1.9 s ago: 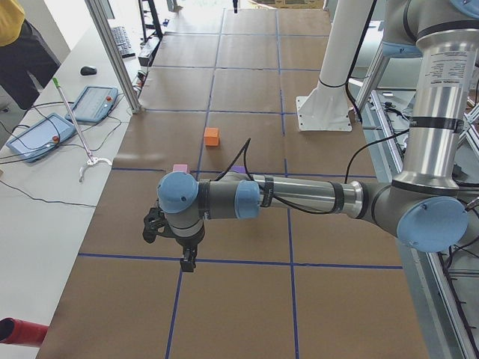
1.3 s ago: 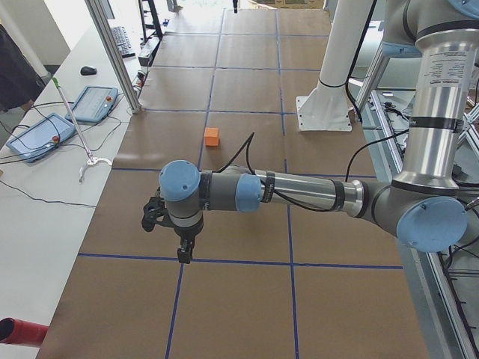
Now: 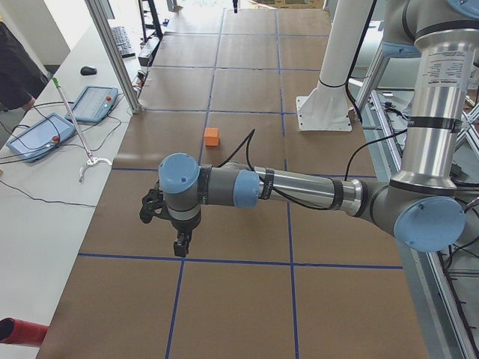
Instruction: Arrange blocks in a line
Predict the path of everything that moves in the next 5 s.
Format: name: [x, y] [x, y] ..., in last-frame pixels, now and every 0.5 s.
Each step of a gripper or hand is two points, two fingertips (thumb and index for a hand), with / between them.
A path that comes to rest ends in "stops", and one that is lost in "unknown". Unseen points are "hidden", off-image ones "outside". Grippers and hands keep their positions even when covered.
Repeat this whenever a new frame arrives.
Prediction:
hand on the right: outside outside outside outside [35, 33]/[41, 36] [37, 31]/[43, 34] [40, 28]/[47, 32] [45, 27]/[52, 31] [51, 26]/[57, 29] [56, 25]/[63, 28] [43, 23]/[50, 26]
robot's left gripper: [185, 252]/[194, 225] [180, 217]/[188, 194] [194, 153]/[200, 136] [207, 131]/[211, 116] [210, 136]/[213, 123] [213, 138]/[215, 125] [211, 141]/[213, 128] [211, 145]/[213, 132] [212, 145]/[214, 135] [209, 137]/[211, 129] [202, 136]/[204, 127]

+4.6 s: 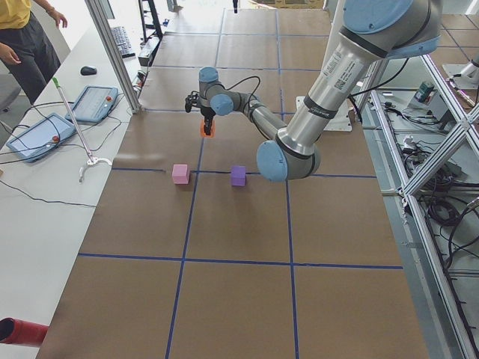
orange cube: [207, 129] [208, 144] [209, 159] [208, 168] [207, 173] [209, 174] stops
hand on the left: [17, 58]/[19, 63] outside outside outside [10, 85]/[12, 88] [10, 84]/[12, 88] [11, 83]/[12, 87] [15, 79]/[17, 83] [32, 66]/[32, 70] [48, 53]/[48, 57] [35, 57]/[35, 61]
hand on the right: [57, 25]/[64, 28] [42, 23]/[49, 26] [26, 20]/[34, 23] [19, 18]/[27, 22] [18, 17]/[25, 21] [20, 19]/[29, 21] [22, 21]/[32, 21] [33, 25]/[41, 30] outside outside outside
robot's left gripper: [208, 135]/[210, 127] [202, 139]/[203, 130] [210, 168]/[211, 159] [210, 176]/[211, 166] [208, 181]/[209, 171] [211, 182]/[212, 172] [212, 182]/[213, 172] [212, 183]/[213, 174] [212, 183]/[213, 174] [213, 184]/[214, 174] [213, 186]/[214, 170]

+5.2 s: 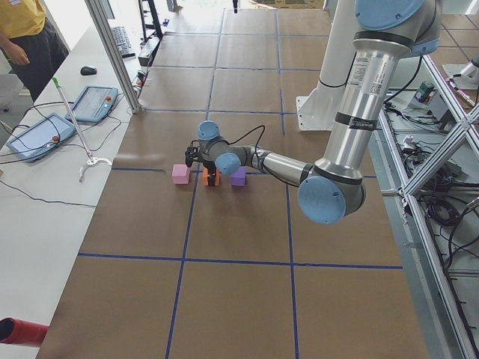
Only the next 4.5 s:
hand on the left: [27, 59]/[28, 64] [33, 58]/[34, 63] [39, 57]/[39, 62] [36, 59]/[37, 64] [34, 61]/[35, 66] [41, 56]/[42, 62] [48, 52]/[48, 57] [55, 48]/[54, 53] [51, 51]/[50, 56] [46, 54]/[46, 59]
robot's left gripper: [213, 186]/[214, 170] [211, 179]/[213, 162] [201, 168]/[204, 151] [195, 169]/[199, 152] [181, 209]/[190, 188] [177, 258]/[186, 231] [185, 268]/[191, 240] [189, 266]/[194, 238] [187, 263]/[192, 235] [187, 262]/[193, 234]

